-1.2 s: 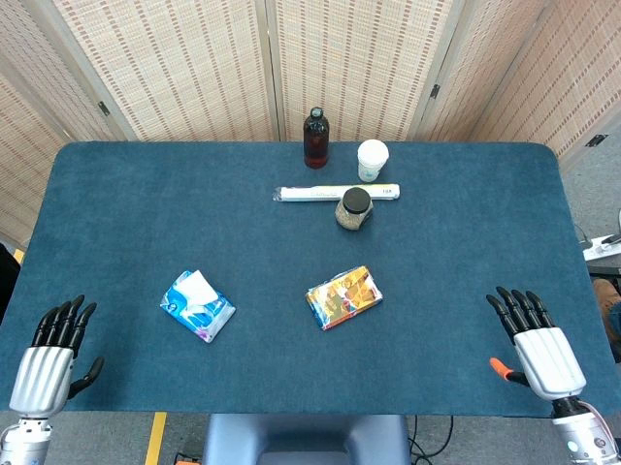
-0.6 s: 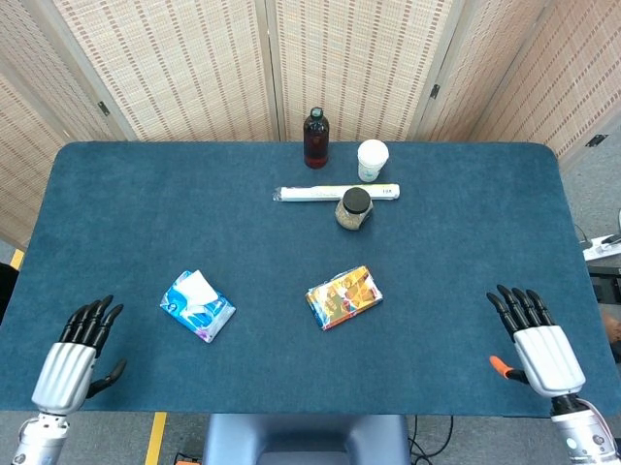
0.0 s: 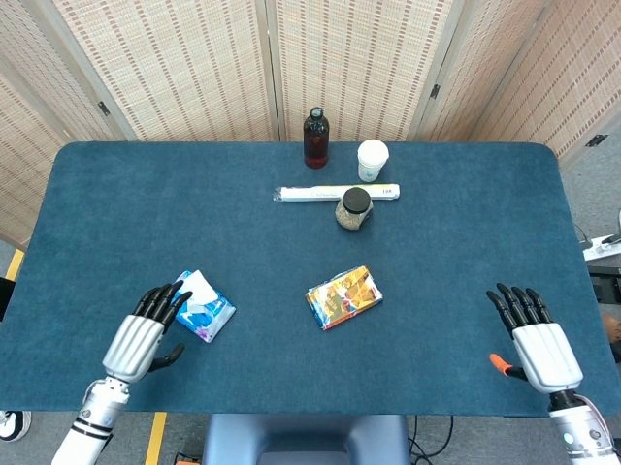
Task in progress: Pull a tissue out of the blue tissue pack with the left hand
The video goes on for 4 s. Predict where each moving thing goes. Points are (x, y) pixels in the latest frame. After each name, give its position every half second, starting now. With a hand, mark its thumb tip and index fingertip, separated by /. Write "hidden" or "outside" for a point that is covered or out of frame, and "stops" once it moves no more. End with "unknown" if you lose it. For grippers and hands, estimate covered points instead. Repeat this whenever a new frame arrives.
white tissue: (197, 289) (197, 289) (197, 289) (197, 289) (193, 296) (193, 294) (185, 290) (169, 294) (114, 328)
left robot hand: (181, 346)/(190, 294) (202, 335)/(214, 296) (207, 326)/(219, 295) (200, 315)/(210, 290) (190, 312)/(198, 296) (187, 312)/(194, 299) (174, 298)/(181, 286) (152, 275)/(157, 267) (97, 302)/(103, 294)

